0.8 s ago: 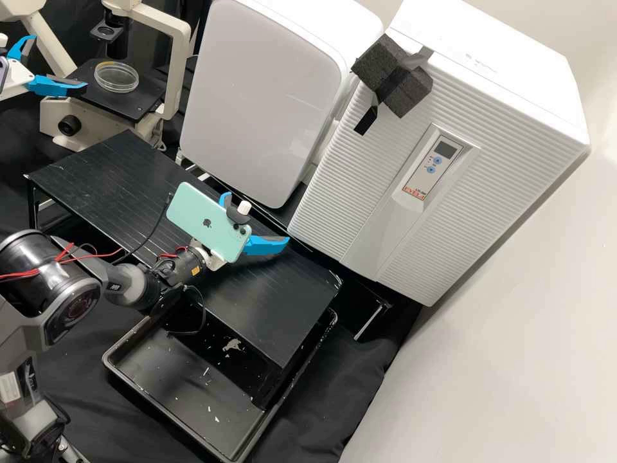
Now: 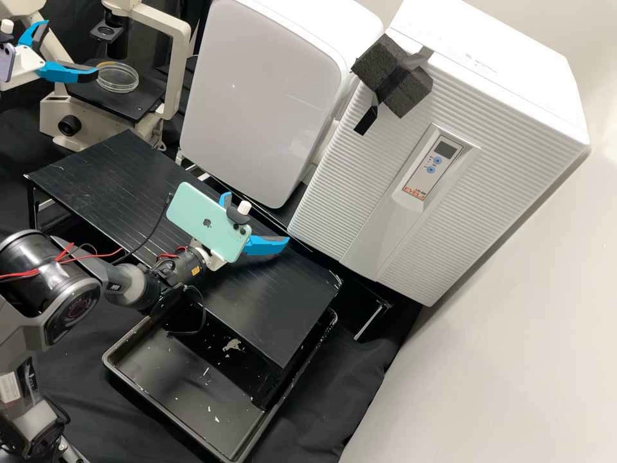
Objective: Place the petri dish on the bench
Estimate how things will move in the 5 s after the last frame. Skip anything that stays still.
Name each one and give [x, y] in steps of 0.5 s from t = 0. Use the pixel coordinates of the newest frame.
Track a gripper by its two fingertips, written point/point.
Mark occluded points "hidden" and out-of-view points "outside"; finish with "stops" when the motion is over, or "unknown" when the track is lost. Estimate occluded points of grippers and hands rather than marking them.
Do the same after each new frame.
clear petri dish: [117, 76] [117, 76] [117, 76] [117, 76] [117, 76] [117, 76] [117, 75] [115, 75] [109, 77] [104, 80] [130, 107]
left gripper: [98, 69]/[48, 22] [118, 83]/[74, 40] [136, 94]/[96, 54] [139, 93]/[98, 53] [138, 90]/[100, 54] [137, 87]/[102, 55] [135, 84]/[104, 56] [132, 84]/[103, 57] [126, 86]/[99, 59] [121, 88]/[94, 60] [143, 119]/[126, 85]

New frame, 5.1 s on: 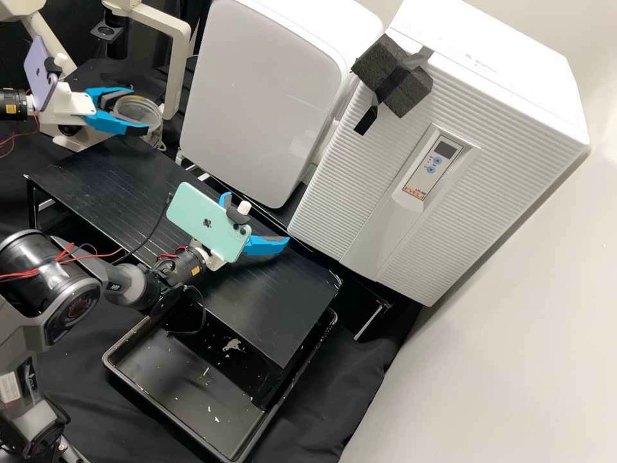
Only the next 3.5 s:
clear petri dish: [137, 114] [153, 158] [168, 186] [174, 197] [175, 203] [176, 208] stops
left gripper: [149, 126]/[134, 91] [158, 175]/[159, 134] [167, 204]/[179, 164] [172, 215]/[186, 175] [173, 222]/[187, 180] [171, 225]/[185, 179] [156, 216]/[167, 155] [144, 208]/[153, 136]

